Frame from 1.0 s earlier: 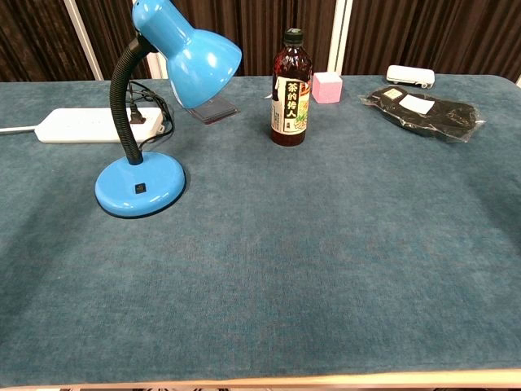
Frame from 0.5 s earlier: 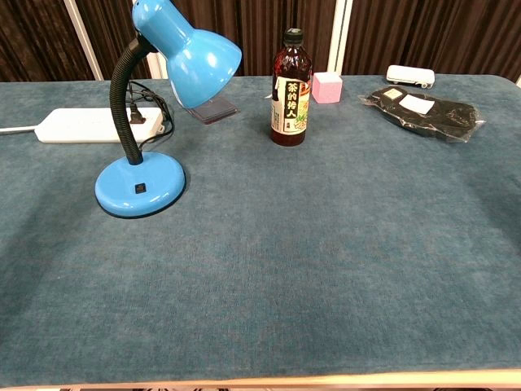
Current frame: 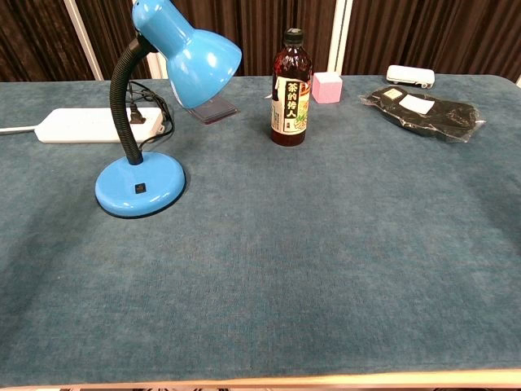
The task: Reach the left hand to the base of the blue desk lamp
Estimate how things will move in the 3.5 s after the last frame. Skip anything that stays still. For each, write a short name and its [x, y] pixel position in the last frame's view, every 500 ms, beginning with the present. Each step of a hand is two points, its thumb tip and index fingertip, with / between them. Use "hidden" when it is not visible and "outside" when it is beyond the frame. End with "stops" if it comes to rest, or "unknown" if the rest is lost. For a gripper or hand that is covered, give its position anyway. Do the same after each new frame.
left robot hand: outside [25, 211]/[72, 152] [76, 225]/[118, 174] [96, 228]/[135, 183] [100, 232]/[140, 187] [99, 237]/[141, 189] [96, 217]/[129, 162] [93, 181]/[109, 120]

